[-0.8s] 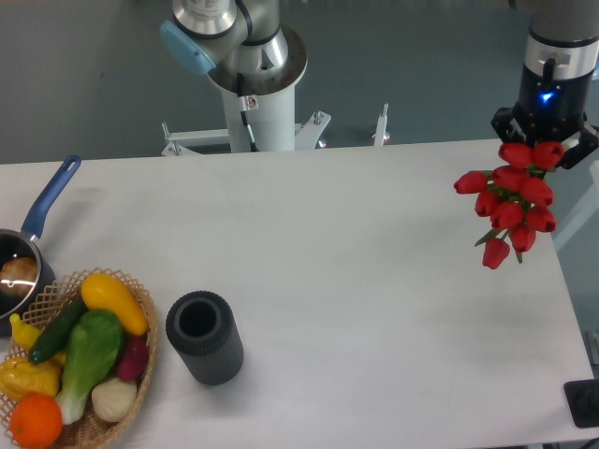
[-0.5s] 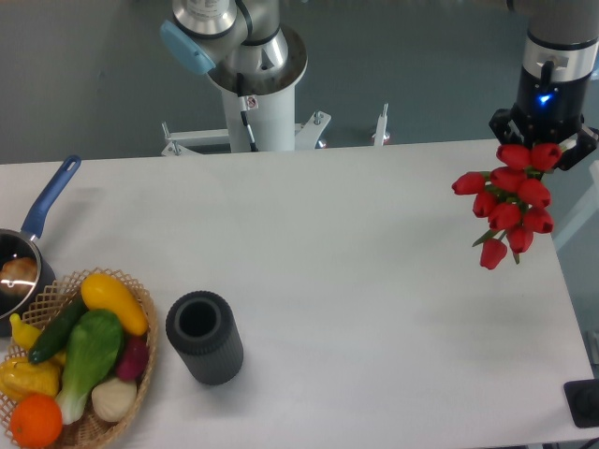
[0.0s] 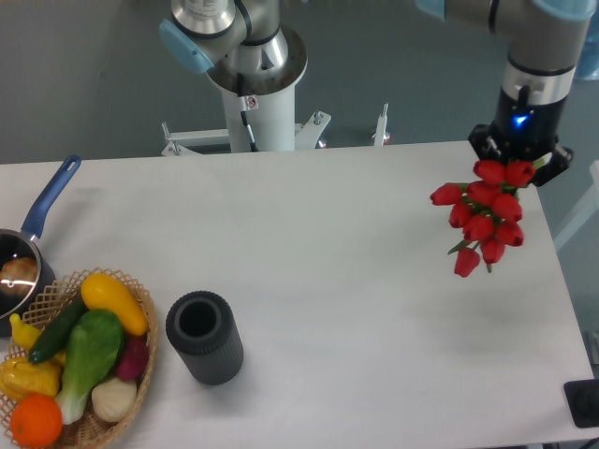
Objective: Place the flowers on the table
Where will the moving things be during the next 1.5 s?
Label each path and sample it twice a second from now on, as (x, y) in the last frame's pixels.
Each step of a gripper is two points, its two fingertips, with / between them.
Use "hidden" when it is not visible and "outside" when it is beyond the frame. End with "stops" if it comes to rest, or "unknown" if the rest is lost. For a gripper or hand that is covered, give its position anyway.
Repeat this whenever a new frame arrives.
red tulip bouquet: (487, 210) (432, 231) (394, 281) (362, 288)
black robot gripper: (508, 179)/(521, 183) (456, 203)/(469, 208) (416, 256)/(429, 261) (395, 258)/(439, 278)

